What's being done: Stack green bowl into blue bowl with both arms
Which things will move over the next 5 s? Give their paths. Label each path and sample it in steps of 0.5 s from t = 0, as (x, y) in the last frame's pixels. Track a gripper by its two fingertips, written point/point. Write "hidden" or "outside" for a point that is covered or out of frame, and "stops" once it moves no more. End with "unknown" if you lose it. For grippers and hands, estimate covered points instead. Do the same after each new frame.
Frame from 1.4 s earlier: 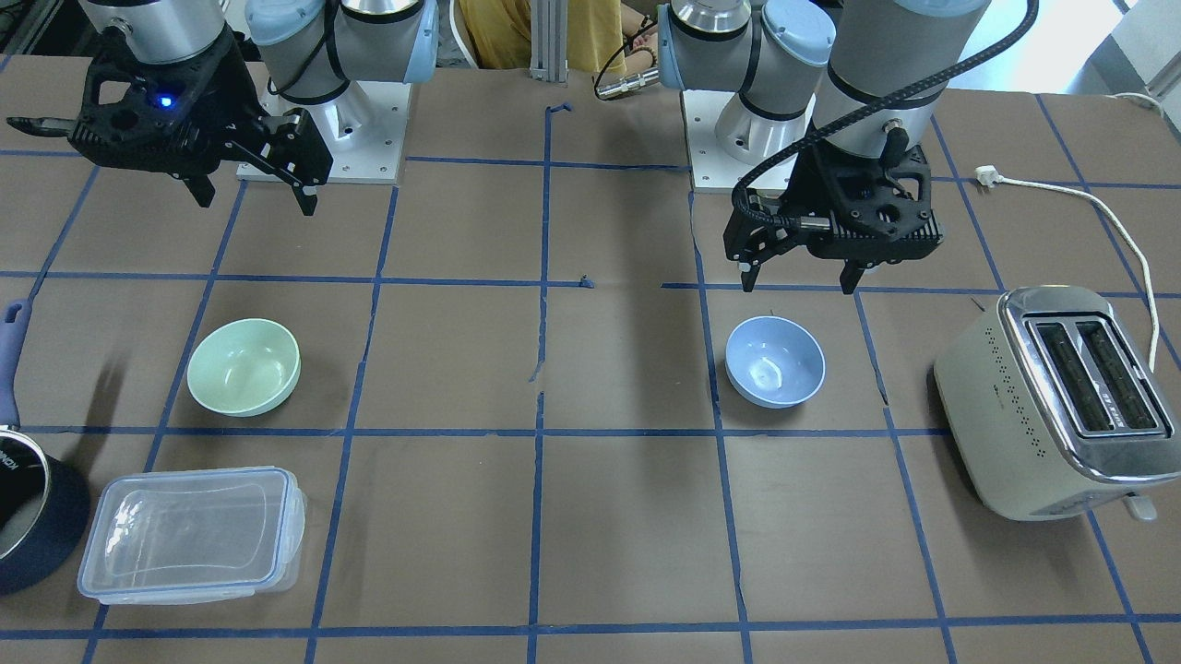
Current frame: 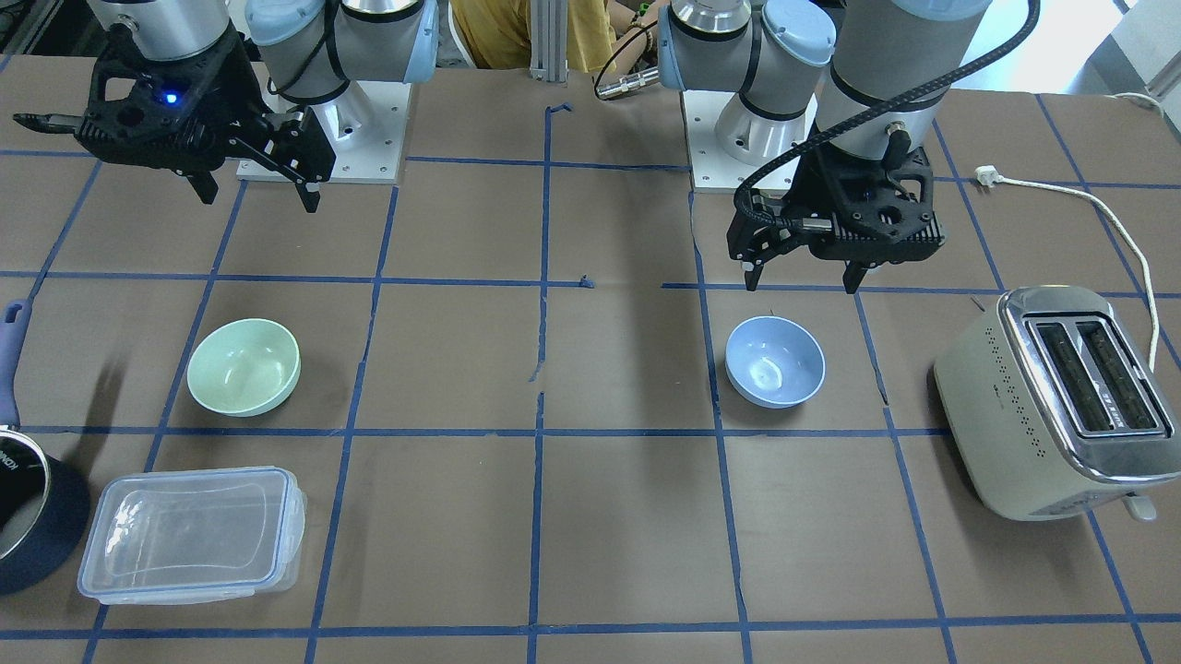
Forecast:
green bowl: (244, 367) (244, 367) (244, 367) (244, 367) (244, 367) (244, 367) (244, 367) (238, 371) (224, 382) (203, 382) (172, 362)
blue bowl: (775, 361) (775, 361) (775, 361) (775, 361) (775, 361) (775, 361) (773, 361) (750, 367) (695, 384) (640, 393) (585, 389)
robot's left gripper: (849, 286)/(755, 288) (850, 287)/(756, 289) (851, 288)/(757, 291) (875, 308)/(788, 311) (863, 341)/(789, 340) (850, 362)/(788, 357) (826, 373)/(778, 368) (800, 379)/(793, 378) (782, 403)/(779, 403) (651, 412)/(648, 412) (586, 403)/(583, 403)
robot's right gripper: (311, 206)/(217, 198) (311, 206)/(217, 198) (311, 207)/(218, 198) (312, 215)/(219, 206) (308, 289)/(219, 281) (308, 382)/(226, 378) (321, 378)/(248, 380) (322, 377)/(252, 377) (295, 383)/(263, 382) (258, 386)/(255, 386) (217, 349)/(213, 349)

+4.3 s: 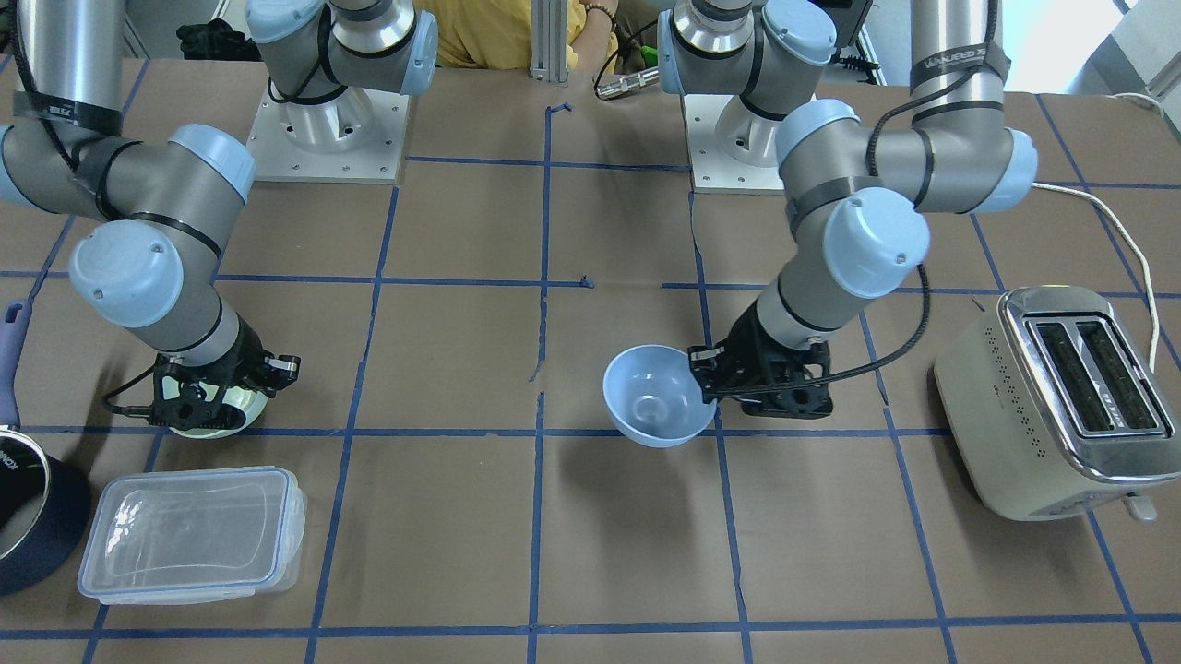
green bowl: (214, 389) (183, 369) (152, 349) (209, 351) (307, 364) (402, 374) (473, 374) (508, 372) (523, 369) stops
blue bowl: (659, 395) (604, 391) (548, 387) (531, 386) stops
robot's left gripper: (701, 415)/(698, 414) (597, 404)/(594, 404) (569, 400)/(566, 400) (586, 416)/(553, 417) (734, 408)/(655, 403) (840, 306)/(750, 299) (870, 290)/(778, 286) (864, 290)/(774, 291) stops
robot's right gripper: (269, 388)/(264, 388) (229, 362)/(226, 362) (211, 341)/(207, 341) (219, 340)/(215, 339) (314, 358)/(311, 357) (467, 383)/(464, 382) (544, 389)/(541, 388) (562, 385)/(559, 384) (576, 381)/(571, 380) (587, 392)/(546, 380) (510, 402)/(430, 384)

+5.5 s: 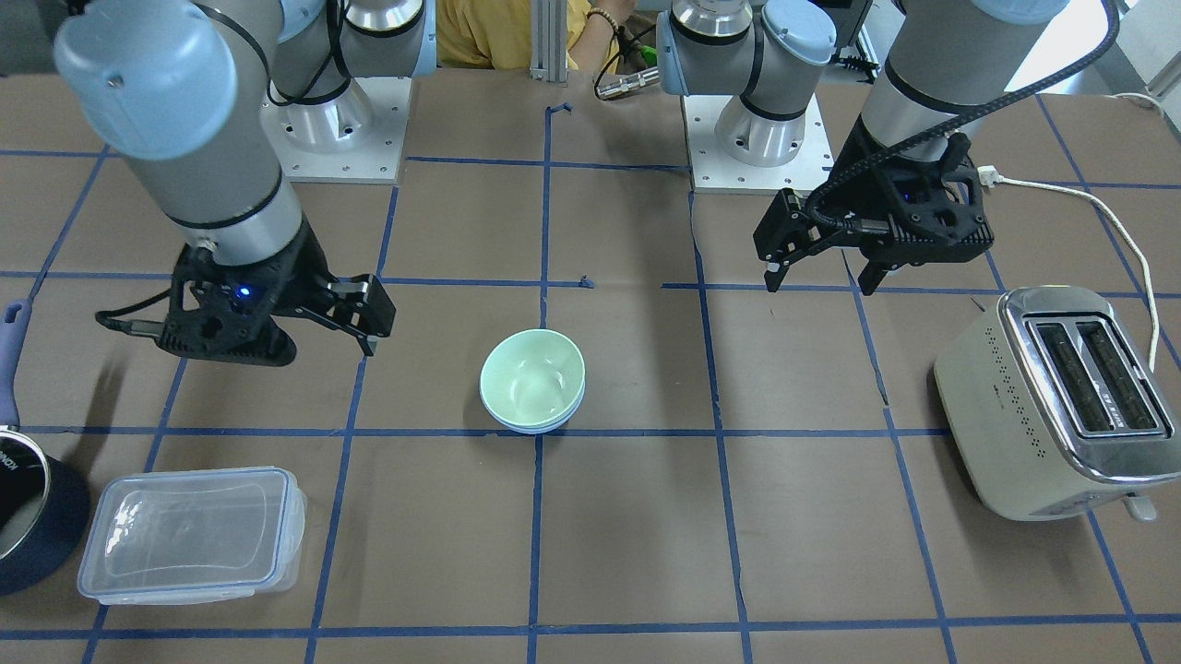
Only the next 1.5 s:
robot's right gripper: (368, 344)/(278, 336) (315, 257)/(224, 251) (309, 237)/(219, 231) (315, 233)/(225, 227)

